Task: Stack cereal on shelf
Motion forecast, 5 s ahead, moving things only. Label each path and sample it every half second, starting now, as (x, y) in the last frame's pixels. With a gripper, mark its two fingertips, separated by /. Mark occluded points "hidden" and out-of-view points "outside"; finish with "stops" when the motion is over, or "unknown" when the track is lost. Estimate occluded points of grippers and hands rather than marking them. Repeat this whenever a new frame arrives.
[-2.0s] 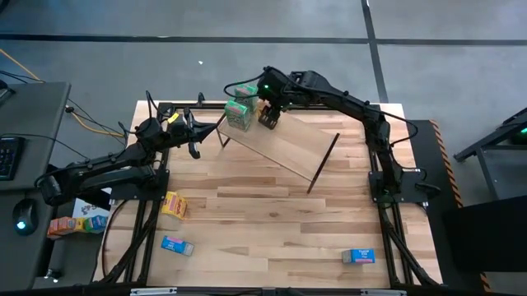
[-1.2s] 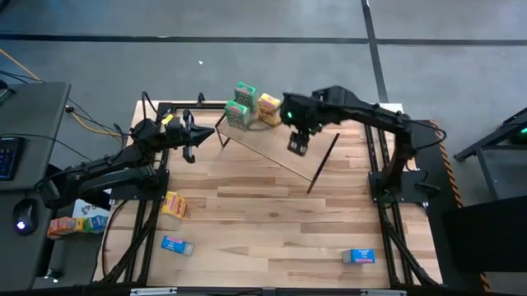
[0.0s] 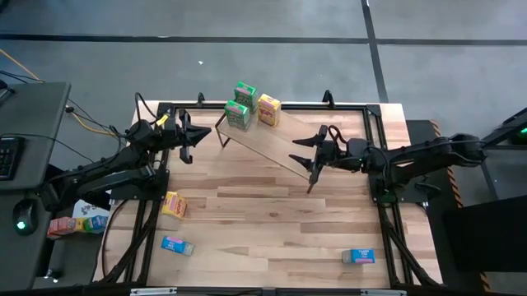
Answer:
yellow cereal box: (174, 206) (174, 206) (174, 206) (174, 206) (174, 206) (174, 206) (174, 206) (174, 206) (174, 206) (198, 187) (228, 164)
robot's left gripper: (211, 129)/(211, 129) (211, 124)/(212, 135) (212, 127)/(214, 141) (167, 157)/(179, 163) (169, 179)/(181, 188) (160, 194)/(173, 202) (163, 198)/(177, 207) (166, 202)/(179, 210) (169, 202)/(178, 208) (182, 197)/(186, 200) (221, 163)/(223, 169)

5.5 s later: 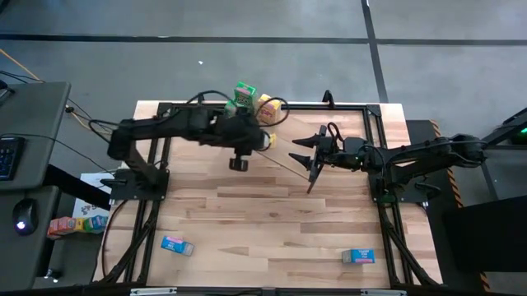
yellow cereal box: (258, 141) (259, 134) (261, 128) stops
robot's left gripper: (257, 136)/(256, 143) (259, 132)/(257, 137) (260, 128)/(258, 137) (262, 124)/(258, 135) (260, 118)/(257, 130) (260, 114)/(258, 126) (260, 119)/(259, 131) (262, 116)/(260, 128) (263, 110)/(262, 122) (255, 104)/(255, 118) (242, 130)/(242, 143)

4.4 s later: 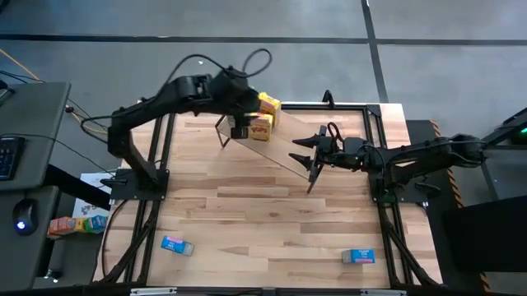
robot's left gripper: (257, 102)/(257, 115) (245, 125)/(246, 138) (228, 147)/(228, 159) stops
robot's right gripper: (289, 153)/(292, 142) (289, 154)/(292, 143) (289, 154)/(292, 143) (287, 168)/(288, 155) (312, 206)/(317, 196) (340, 246)/(345, 235) (361, 264)/(365, 251) (368, 262)/(369, 248) (364, 263)/(365, 249) (364, 264)/(364, 250) (368, 266)/(368, 252)

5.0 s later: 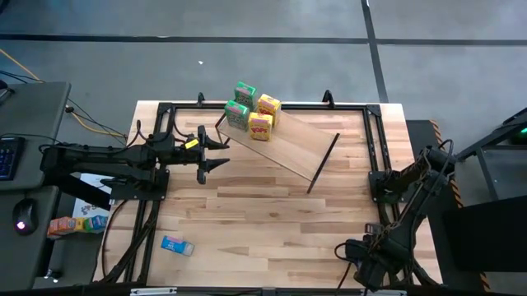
blue cereal box: (358, 257) (362, 251) (363, 247) (357, 256) (357, 256) (356, 256) (325, 236) (297, 214) (291, 208) stops
robot's left gripper: (230, 148)/(230, 159) (230, 148)/(230, 159) (230, 148)/(230, 159) (230, 149)/(230, 160) (230, 148)/(230, 160) (230, 152)/(230, 163) (230, 161)/(227, 173) (230, 162)/(227, 174) (249, 182)/(247, 190) (273, 186)/(273, 186) (281, 185)/(280, 185)
robot's right gripper: (368, 266)/(368, 252) (368, 252)/(369, 239) (366, 228)/(369, 216) (360, 237)/(365, 226) (360, 250)/(360, 249) (363, 259)/(363, 259) (335, 251)/(335, 251) (291, 227)/(291, 227) (322, 224)/(322, 224) (312, 224)/(312, 224) (307, 224)/(307, 224)

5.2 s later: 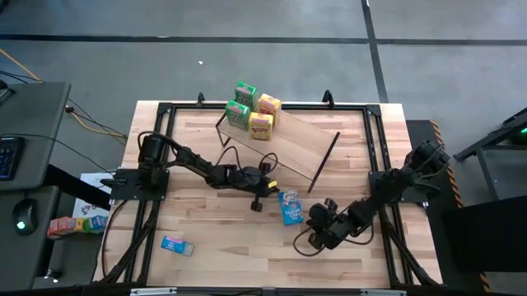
blue cereal box: (291, 208) (291, 209) (291, 209) (291, 212) (291, 220) (291, 226) (291, 228) (291, 230) (288, 230) (284, 230) (279, 229)
robot's left gripper: (279, 191)/(279, 191) (274, 198)/(274, 198) (279, 188)/(279, 188) (278, 200)/(278, 200) (272, 217)/(272, 217) (272, 230)/(272, 230) (276, 222)/(276, 222) (275, 225)/(275, 225) (272, 225)/(272, 225) (269, 225)/(269, 225) (266, 223)/(266, 223)
robot's right gripper: (306, 223)/(306, 223) (306, 223)/(306, 223) (306, 222)/(306, 222) (305, 222)/(305, 222) (305, 218)/(305, 218) (305, 215)/(305, 215) (310, 223)/(310, 223) (305, 225)/(305, 225) (301, 228)/(301, 228) (295, 229)/(295, 229) (288, 226)/(288, 226)

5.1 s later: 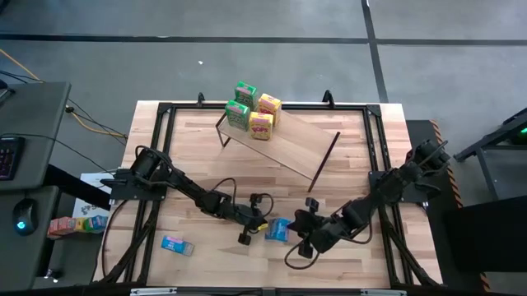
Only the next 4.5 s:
robot's left gripper: (266, 223)/(266, 223) (267, 222)/(267, 222) (262, 213)/(262, 213) (247, 201)/(247, 201) (239, 186)/(239, 186) stops
robot's right gripper: (286, 225)/(286, 225) (278, 223)/(278, 223) (271, 221)/(271, 221) (259, 217)/(260, 212) (259, 227)/(264, 210) (277, 226)/(290, 215) (270, 222)/(283, 213) stops

